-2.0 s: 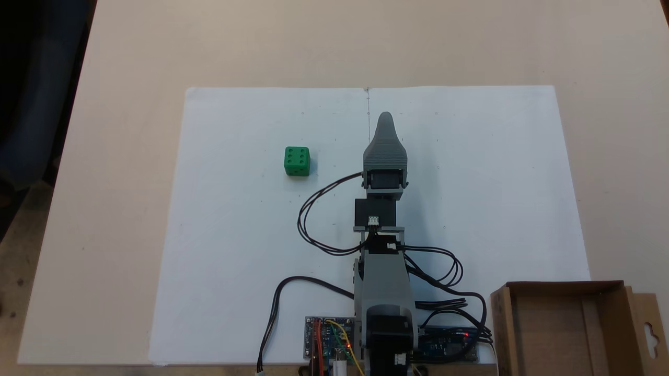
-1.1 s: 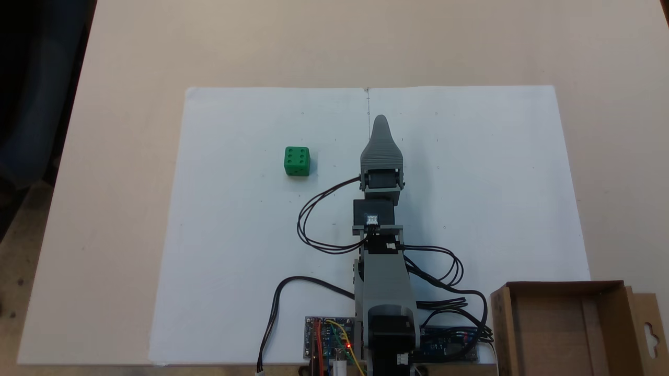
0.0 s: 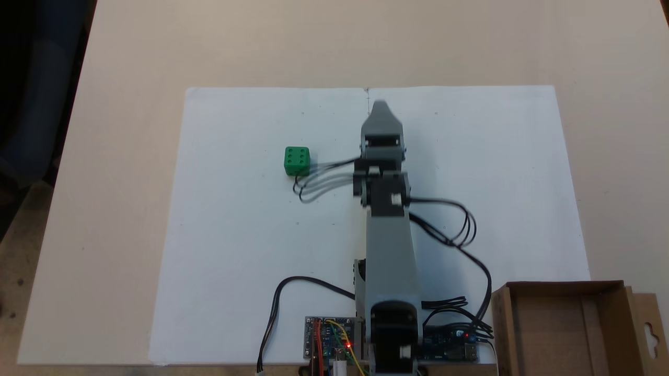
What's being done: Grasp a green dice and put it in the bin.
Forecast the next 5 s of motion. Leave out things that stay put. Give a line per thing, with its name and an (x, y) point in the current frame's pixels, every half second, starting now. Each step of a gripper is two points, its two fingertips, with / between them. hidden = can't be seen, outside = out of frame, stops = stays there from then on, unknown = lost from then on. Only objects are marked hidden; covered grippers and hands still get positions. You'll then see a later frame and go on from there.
gripper: (380, 70)/(375, 101) (368, 55)/(374, 94) (310, 79)/(333, 113) (294, 88)/(318, 119) (285, 70)/(313, 100) (260, 95)/(293, 116) (261, 110)/(292, 128) (253, 115)/(285, 129) (245, 126)/(277, 138) stops

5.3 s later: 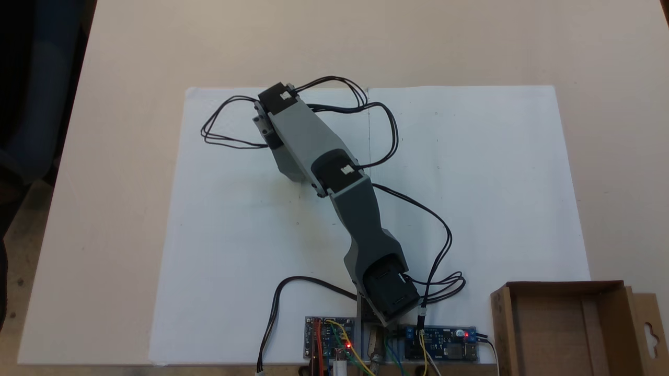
gripper: (250, 128)/(281, 140) (251, 131)/(282, 143) (248, 134)/(278, 145) (253, 137)/(277, 145) (271, 131)/(286, 138) (409, 58)/(415, 76) (592, 125)/(573, 140) outside/(661, 293) (663, 342)/(636, 328) outside/(638, 323) outside

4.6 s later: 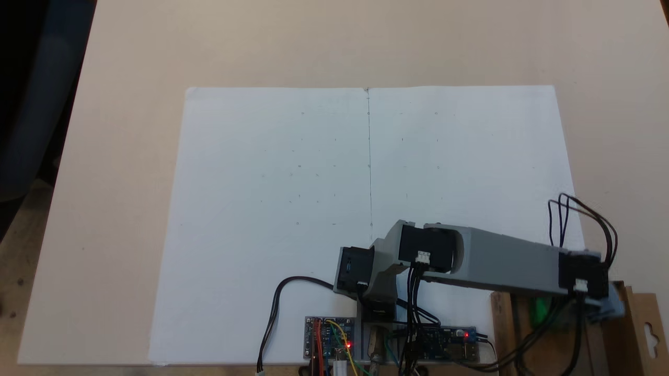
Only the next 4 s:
gripper: outside/(640, 314) outside outside/(503, 21) (386, 31)/(386, 67) (386, 63)/(384, 90) (382, 106)/(380, 127) (382, 119)/(379, 131) (387, 134)/(384, 127) (387, 135)/(383, 127)

